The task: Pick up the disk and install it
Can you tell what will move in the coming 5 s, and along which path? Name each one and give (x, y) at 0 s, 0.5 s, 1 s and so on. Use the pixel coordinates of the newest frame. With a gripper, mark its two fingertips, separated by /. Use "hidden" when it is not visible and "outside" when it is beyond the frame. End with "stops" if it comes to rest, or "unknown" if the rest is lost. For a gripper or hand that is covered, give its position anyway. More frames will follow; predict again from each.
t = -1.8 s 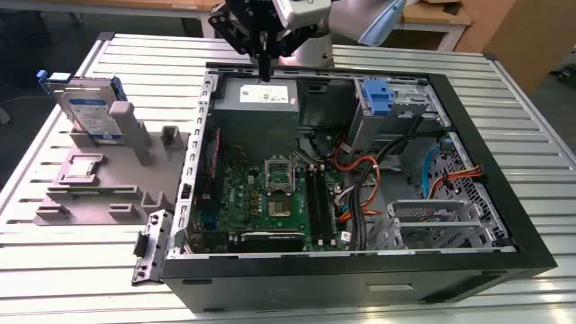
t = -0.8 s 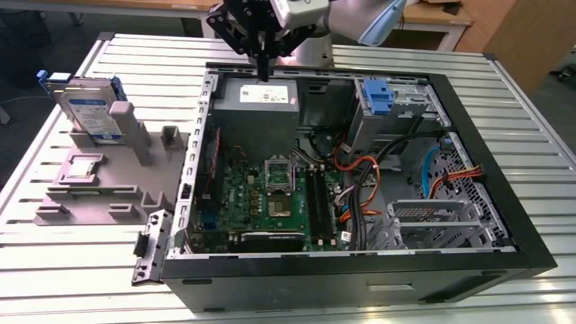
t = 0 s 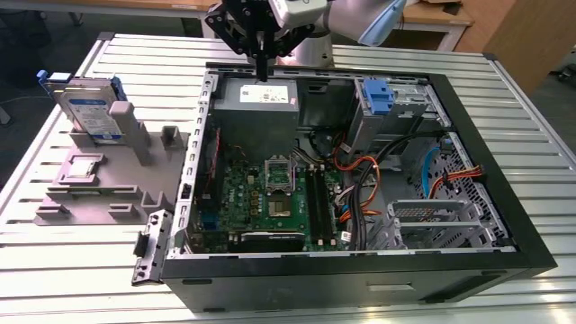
gripper: (263, 81)/(263, 81) (262, 81)/(262, 81) (261, 81)/(261, 81) (260, 81)/(260, 81) (260, 81)/(259, 81) (259, 81)/(259, 81) (256, 82)/(256, 82) (254, 82)/(254, 82) (254, 82)/(253, 82) (253, 82)/(253, 82) (244, 85)/(244, 85)

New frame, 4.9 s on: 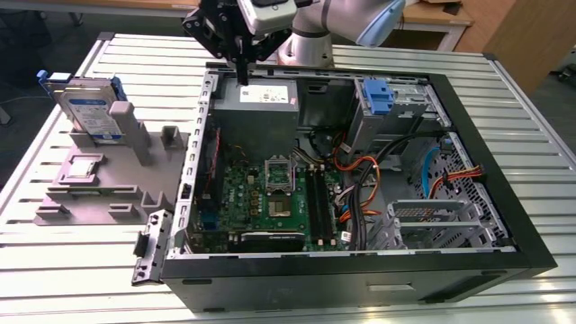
gripper: (244, 85)/(244, 85) (243, 85)/(243, 85) (242, 85)/(242, 85) (241, 85)/(240, 85) (239, 86)/(239, 86) (238, 86)/(238, 86) (237, 86)/(237, 86) stops

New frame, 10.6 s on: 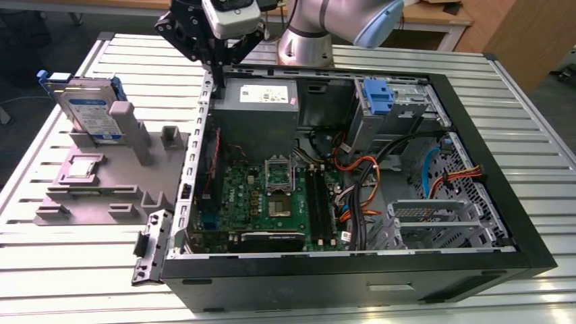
gripper: (222, 88)/(221, 88) (221, 88)/(221, 88) (220, 88)/(220, 88) (219, 88)/(219, 88) (218, 89)/(218, 89) (217, 89)/(217, 89) (216, 89)/(216, 89) (213, 89)/(213, 89) (210, 89)/(210, 89) (207, 89)/(207, 89) (203, 89)/(203, 89)

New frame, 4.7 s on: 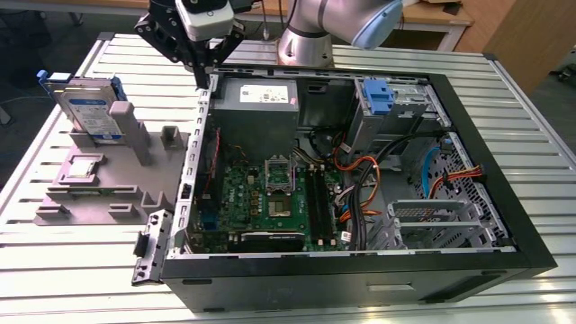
gripper: (205, 89)/(205, 89) (202, 89)/(202, 89) (200, 89)/(200, 89) (200, 89)/(200, 89) (198, 89)/(198, 89) (195, 89)/(195, 89) (191, 89)/(190, 89) (187, 89)/(186, 89) (183, 89)/(183, 89) stops

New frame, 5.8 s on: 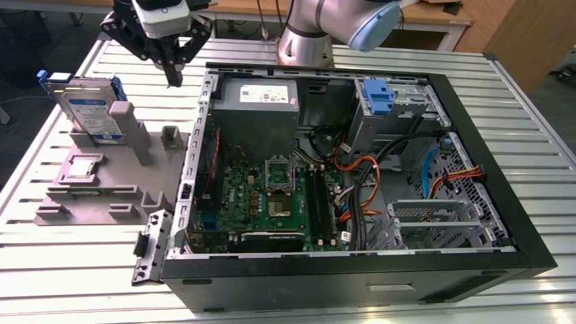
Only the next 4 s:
gripper: (177, 87)/(177, 87) (176, 87)/(176, 87) (173, 87)/(173, 87) (169, 86)/(168, 86) (163, 86)/(163, 86) (160, 85)/(160, 85) (158, 83)/(158, 83) stops

